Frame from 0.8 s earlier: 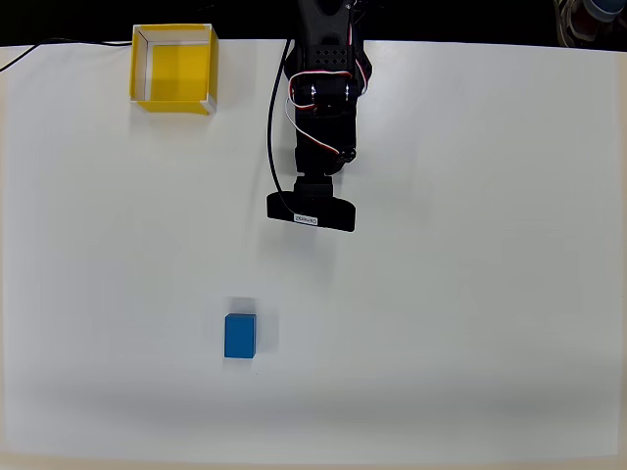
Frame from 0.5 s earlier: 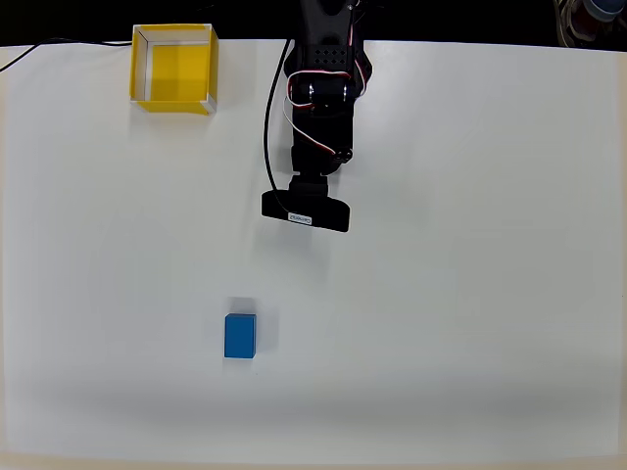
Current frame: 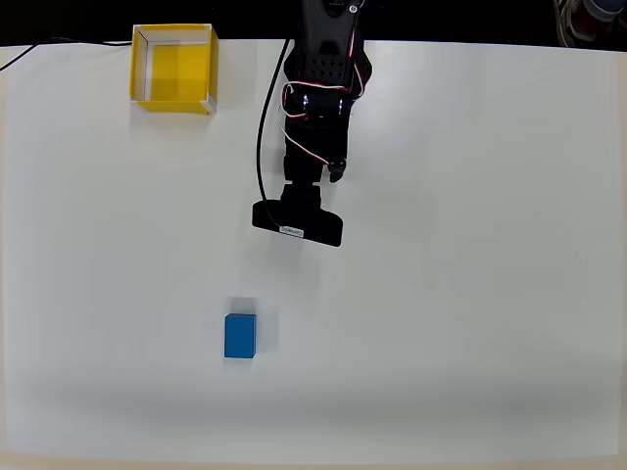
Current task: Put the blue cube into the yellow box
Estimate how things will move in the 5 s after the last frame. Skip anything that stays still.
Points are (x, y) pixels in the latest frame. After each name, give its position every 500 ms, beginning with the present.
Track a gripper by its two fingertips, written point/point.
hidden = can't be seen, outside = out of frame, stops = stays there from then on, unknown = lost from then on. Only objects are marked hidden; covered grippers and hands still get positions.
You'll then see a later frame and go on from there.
blue cube: (240, 336) (240, 336) (240, 336) (240, 336) (237, 335) (216, 322) (153, 254) (101, 150) (120, 91) (149, 69) (165, 73)
gripper: (310, 177)/(324, 178) (245, 243)/(298, 258) (201, 302)/(256, 319) (212, 333)/(265, 347) (215, 339)/(256, 352) (215, 329)/(238, 337) (127, 263)/(146, 281) (83, 136)/(92, 162) (113, 76)/(116, 102) (143, 55)/(142, 80) (164, 57)/(162, 82)

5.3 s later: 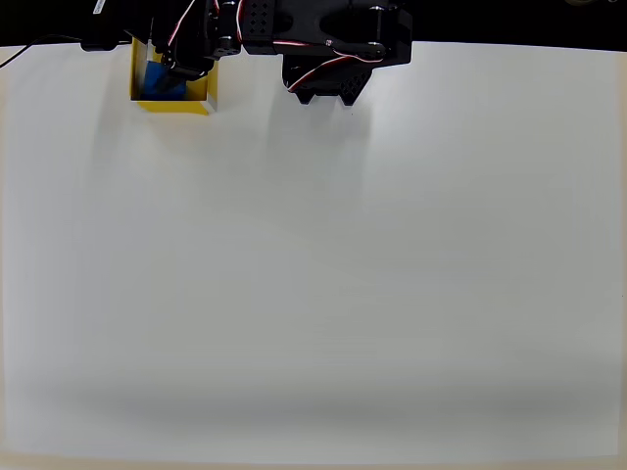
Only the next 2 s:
gripper: (158, 55)/(153, 85) (176, 62)/(177, 80) (227, 149)/(227, 150) (294, 187)/(294, 187) (314, 183)/(314, 183)

